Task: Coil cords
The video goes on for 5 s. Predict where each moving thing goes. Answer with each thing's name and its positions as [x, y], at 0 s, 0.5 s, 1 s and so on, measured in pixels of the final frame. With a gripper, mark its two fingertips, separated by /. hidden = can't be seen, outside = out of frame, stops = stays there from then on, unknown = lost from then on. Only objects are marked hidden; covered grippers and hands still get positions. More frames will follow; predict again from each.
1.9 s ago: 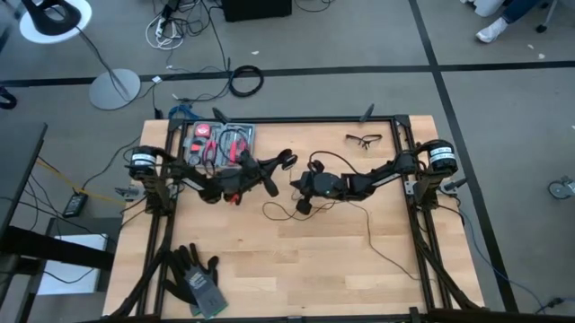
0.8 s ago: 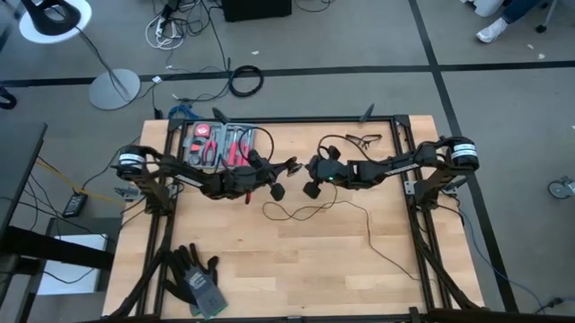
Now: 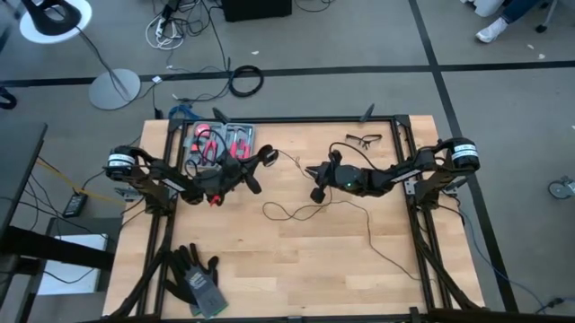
black computer mouse: [269, 156] [269, 155] [270, 157] [270, 158] [274, 159] [278, 160] [282, 161] [280, 157] [280, 158] [280, 158] [277, 152]
robot's left gripper: [261, 156]/[261, 156] [261, 155]/[261, 155] [263, 156]/[263, 156] [263, 157]/[263, 157] [265, 159]/[265, 159] [271, 161]/[271, 161] [275, 160]/[275, 160] [272, 156]/[272, 156] [273, 156]/[273, 156] [273, 157]/[273, 157] [270, 153]/[270, 153]
robot's right gripper: [305, 170]/[306, 168] [303, 167]/[306, 161] [303, 174]/[306, 168] [303, 169]/[306, 163] [301, 171]/[303, 165] [301, 169]/[302, 162] [301, 167]/[301, 167] [306, 166]/[306, 166] [302, 163]/[305, 157] [300, 159]/[302, 155] [302, 162]/[302, 161]

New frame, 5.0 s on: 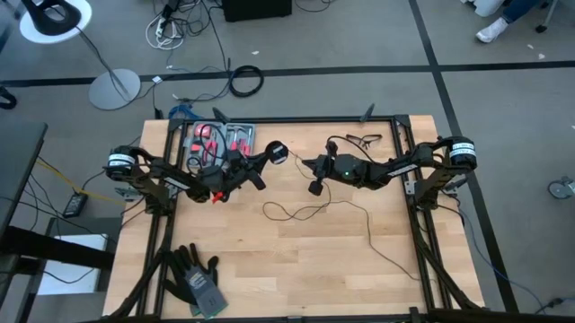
black computer mouse: [277, 152] [275, 151] [275, 151] [276, 151] [276, 154] [276, 158] [277, 164] [279, 172] [281, 177] [283, 175] [278, 167]
robot's left gripper: [270, 153]/[270, 153] [267, 151]/[267, 151] [268, 153]/[268, 153] [269, 153]/[269, 153] [266, 150]/[266, 150] [264, 149]/[264, 149] [270, 162]/[270, 162] [274, 173]/[274, 173] [274, 174]/[274, 174] [276, 171]/[276, 171] [269, 160]/[269, 160]
robot's right gripper: [302, 162]/[302, 161] [301, 160]/[304, 156] [294, 160]/[297, 153] [293, 155]/[294, 153] [285, 176]/[285, 176] [280, 201]/[280, 201] [274, 207]/[274, 207] [275, 195]/[275, 195] [289, 170]/[289, 170] [294, 179]/[294, 179] [289, 190]/[289, 189]

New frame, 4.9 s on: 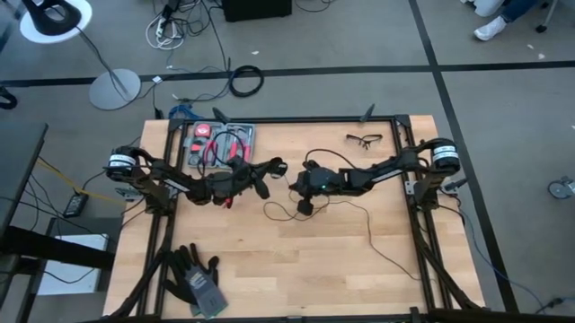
black computer mouse: [279, 168] [274, 166] [270, 164] [268, 161] [271, 160] [271, 161] [271, 163] [272, 166] [272, 170] [268, 167] [266, 165]
robot's left gripper: [270, 161]/[270, 161] [265, 156]/[265, 156] [258, 160]/[258, 160] [260, 156]/[260, 156] [262, 156]/[262, 156] [262, 157]/[262, 157] [263, 157]/[263, 157] [265, 162]/[265, 162] [266, 164]/[266, 164] [260, 163]/[260, 163] [257, 161]/[257, 161]
robot's right gripper: [289, 190]/[289, 189] [292, 192]/[292, 190] [306, 188]/[306, 187] [308, 180]/[308, 179] [287, 178]/[287, 177] [284, 175]/[286, 170] [283, 180]/[283, 180] [266, 184]/[266, 184] [284, 159]/[284, 159] [290, 176]/[291, 175] [300, 183]/[302, 178]

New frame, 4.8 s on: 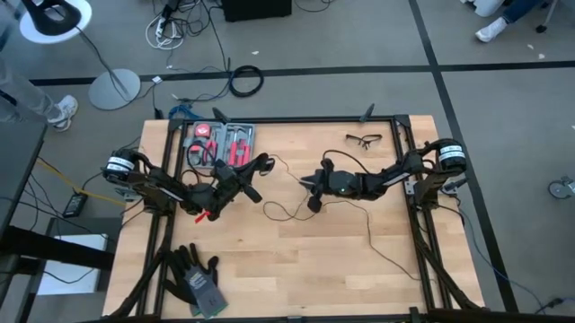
black computer mouse: [266, 165] [266, 164] [267, 163] [267, 162] [267, 161] [270, 170] [274, 183] [275, 186] [272, 182] [264, 176] [259, 174]
robot's left gripper: [257, 161]/[257, 161] [257, 161]/[257, 161] [256, 160]/[256, 160] [257, 159]/[257, 159] [258, 157]/[258, 157] [264, 166]/[264, 166] [271, 176]/[271, 176] [271, 179]/[271, 179] [269, 175]/[269, 175] [257, 162]/[257, 162] [250, 163]/[250, 163]
robot's right gripper: [299, 183]/[301, 180] [299, 180]/[301, 173] [287, 173]/[289, 167] [280, 185]/[280, 185] [261, 201]/[261, 201] [263, 204]/[263, 204] [267, 199]/[267, 199] [276, 186]/[276, 186] [289, 182]/[289, 182] [283, 190]/[283, 189] [292, 186]/[293, 181]

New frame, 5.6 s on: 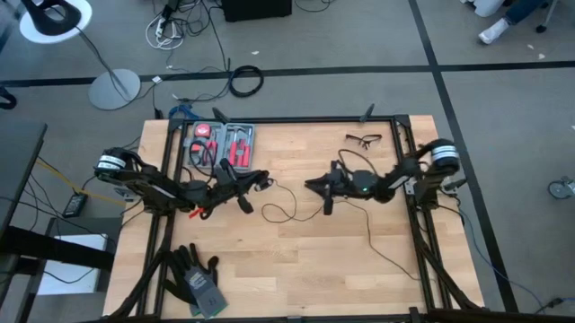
black computer mouse: [263, 183] [270, 186] [268, 186] [268, 186] [269, 187] [275, 188] [275, 188] [275, 186] stops
robot's left gripper: [260, 172]/[260, 172] [267, 174]/[267, 174] [267, 173]/[267, 173] [268, 174]/[268, 174] [268, 175]/[268, 175] [276, 176]/[276, 176] [275, 175]/[275, 175] [275, 174]/[275, 174] [275, 173]/[275, 173] [277, 177]/[277, 177] [278, 182]/[278, 182]
robot's right gripper: [305, 186]/[305, 183] [284, 187]/[284, 184] [278, 190]/[278, 186] [284, 194]/[283, 191] [285, 186]/[284, 182] [285, 185]/[284, 182] [286, 184]/[285, 181] [288, 188]/[286, 181] [284, 186]/[283, 182] [286, 186]/[286, 186] [291, 180]/[291, 180]

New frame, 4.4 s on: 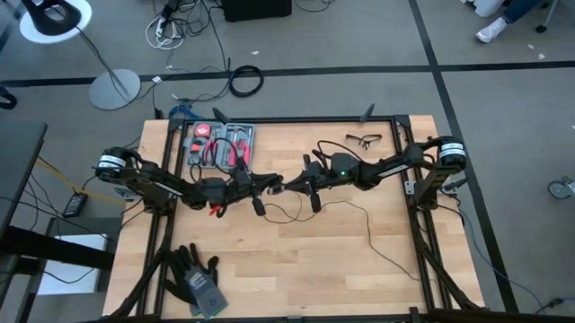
black computer mouse: [276, 188] [278, 184] [280, 180] [282, 177] [282, 174] [281, 171] [281, 170] [280, 169] [278, 168] [275, 161] [274, 160]
robot's left gripper: [276, 175]/[276, 175] [278, 181]/[278, 181] [278, 185]/[278, 185] [273, 174]/[273, 174] [272, 171]/[272, 171] [271, 168]/[271, 168] [271, 168]/[271, 168] [270, 167]/[270, 167] [268, 167]/[268, 167] [265, 159]/[265, 159] [265, 159]/[265, 159]
robot's right gripper: [285, 187]/[285, 186] [291, 182]/[291, 182] [287, 176]/[287, 176] [308, 169]/[308, 169] [306, 183]/[306, 183] [292, 186]/[292, 185] [292, 187]/[292, 184] [288, 185]/[288, 184] [270, 191]/[270, 191] [274, 190]/[274, 190] [283, 181]/[283, 181]

